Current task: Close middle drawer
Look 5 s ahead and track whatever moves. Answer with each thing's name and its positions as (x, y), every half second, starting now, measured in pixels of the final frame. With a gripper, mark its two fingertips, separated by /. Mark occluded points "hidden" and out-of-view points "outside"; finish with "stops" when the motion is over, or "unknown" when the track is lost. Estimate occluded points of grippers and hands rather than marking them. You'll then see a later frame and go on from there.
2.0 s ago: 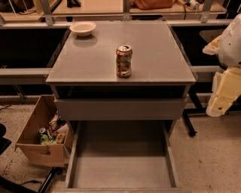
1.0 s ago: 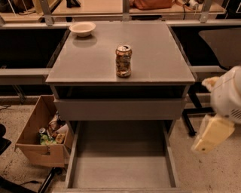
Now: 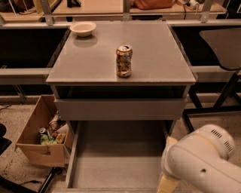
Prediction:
gray drawer: (122, 159) (122, 159) (122, 159) (122, 159) (122, 159) (122, 159) (122, 159) (122, 159) (122, 159) (122, 158) (122, 154)
robot gripper: (168, 138)/(161, 191) (171, 152)/(165, 191) (165, 164)/(159, 191) outside outside outside outside outside outside outside outside

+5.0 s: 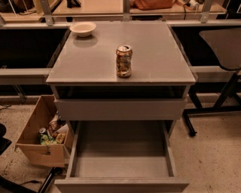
gray drawer: (122, 154) (122, 148) (122, 141) (122, 137) (122, 132) (122, 128) (122, 125) (122, 125) (122, 123) stops
robot gripper: outside outside (136, 173)/(134, 178) (135, 164)/(133, 169) (133, 156)/(131, 160) (132, 149)/(130, 154) (132, 149)/(131, 152) (133, 146)/(130, 154) (135, 142)/(129, 162) (137, 139)/(128, 165) (139, 150)/(134, 164)

